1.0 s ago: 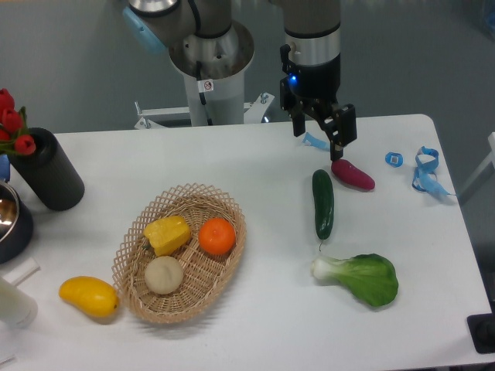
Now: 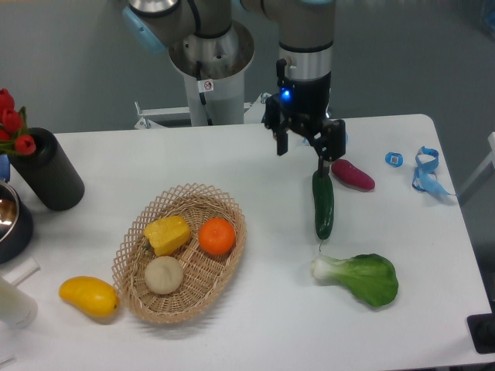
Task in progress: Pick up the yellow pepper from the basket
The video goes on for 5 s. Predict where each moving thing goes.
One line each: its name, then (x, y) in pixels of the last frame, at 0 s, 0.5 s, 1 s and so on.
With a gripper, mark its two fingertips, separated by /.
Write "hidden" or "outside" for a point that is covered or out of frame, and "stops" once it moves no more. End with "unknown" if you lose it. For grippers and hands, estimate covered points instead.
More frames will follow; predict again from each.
yellow bell pepper: (167, 235) (167, 235) (173, 242) (187, 258) (193, 265) stops
oval wicker basket: (179, 253) (179, 253) (189, 257) (210, 265) (219, 269) stops
orange fruit: (217, 237) (217, 237) (220, 236) (228, 234) stops
round beige bun: (164, 275) (164, 275) (177, 280) (208, 291) (221, 295) stops
gripper: (321, 176)/(284, 156) (286, 205)/(244, 186) (228, 223)/(191, 201) (212, 226)/(180, 201) (216, 228)/(178, 210) (224, 247)/(183, 234) (228, 263)/(187, 250) (219, 266)/(178, 251) (214, 265)/(175, 250) (216, 267)/(177, 252) (207, 266)/(189, 260)

